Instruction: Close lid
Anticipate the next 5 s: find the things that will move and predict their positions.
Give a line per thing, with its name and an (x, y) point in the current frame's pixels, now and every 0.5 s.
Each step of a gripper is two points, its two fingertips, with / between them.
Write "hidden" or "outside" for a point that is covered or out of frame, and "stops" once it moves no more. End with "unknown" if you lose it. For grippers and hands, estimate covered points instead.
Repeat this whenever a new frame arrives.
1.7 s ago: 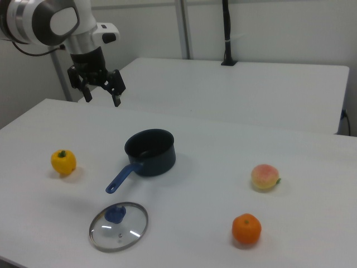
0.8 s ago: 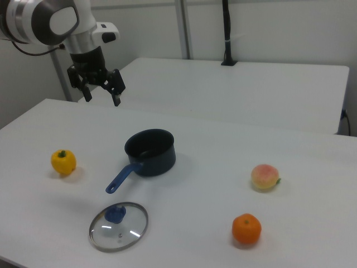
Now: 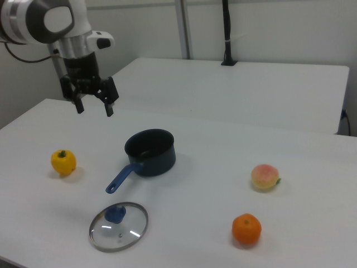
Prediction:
glass lid with blue knob: (119, 227) (119, 227) (119, 227) (119, 227) (119, 227) (119, 227) (119, 227) (117, 227) (102, 230) (98, 205) (96, 177)
gripper: (110, 115)/(83, 113) (96, 136)/(64, 136) (98, 167)/(64, 166) (119, 192)/(88, 192) (128, 205)/(101, 203) (129, 212)/(103, 209) (127, 218)/(109, 216) (125, 219)/(107, 218) (110, 221)/(91, 220) (91, 203)/(70, 204) (81, 166)/(60, 166)

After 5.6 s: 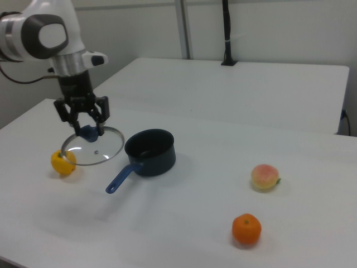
glass lid with blue knob: (93, 146) (124, 138) (143, 135) (150, 136) (150, 137) (149, 138) (149, 139) (150, 139) stops
gripper: (100, 136)/(79, 136) (133, 125)/(115, 125) (151, 129)/(135, 128) (155, 128)/(140, 127) (153, 131)/(137, 131) (154, 132)/(138, 132) (154, 132)/(139, 132) (155, 132)/(139, 132) (154, 133)/(139, 132) (154, 132)/(137, 132) (155, 128)/(133, 129)

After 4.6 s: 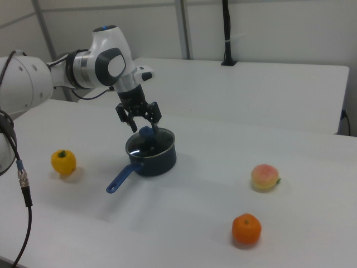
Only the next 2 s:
gripper: (155, 132)/(137, 132) (153, 126)/(130, 127) (122, 113)/(97, 112) (93, 104)/(67, 100) (103, 100)/(78, 95)

